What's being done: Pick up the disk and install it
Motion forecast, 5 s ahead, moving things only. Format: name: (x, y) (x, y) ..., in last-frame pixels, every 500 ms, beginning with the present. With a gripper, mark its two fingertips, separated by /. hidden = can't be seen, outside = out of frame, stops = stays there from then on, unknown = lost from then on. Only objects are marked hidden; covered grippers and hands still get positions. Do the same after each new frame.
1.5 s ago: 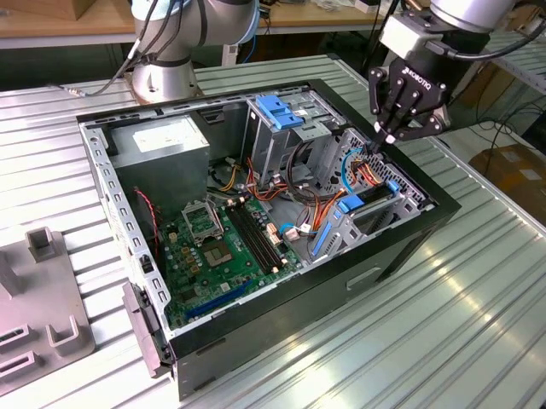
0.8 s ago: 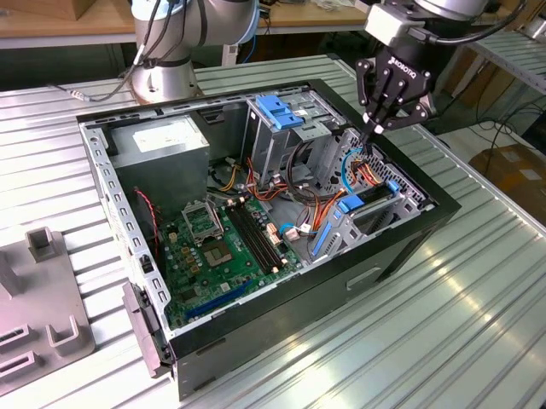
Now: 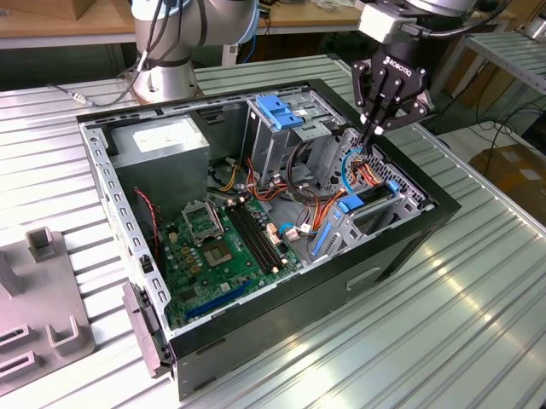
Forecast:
gripper: (369, 141)/(370, 141) (367, 141)/(375, 146) (366, 140)/(374, 145) (366, 141)/(374, 146) (366, 144)/(374, 149) (371, 150)/(372, 151) (373, 152)/(373, 152) (370, 153)/(378, 156) (372, 155)/(380, 159) (377, 160)/(381, 161) (375, 162)/(378, 164)

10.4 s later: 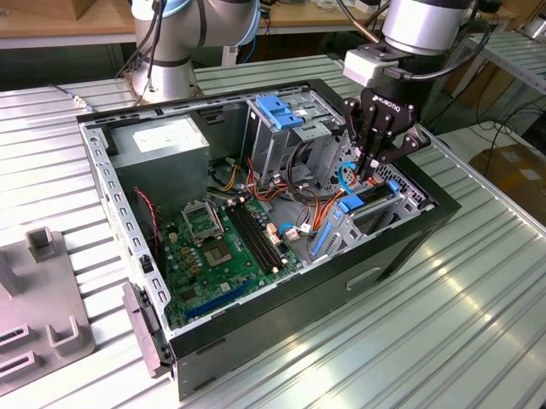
gripper: (365, 172)/(368, 174) (363, 171)/(366, 173) (365, 173)/(368, 176) (368, 174)/(371, 177) (368, 176)/(371, 179) (370, 178)/(373, 181) (370, 180)/(373, 183) (371, 181)/(374, 184) stops

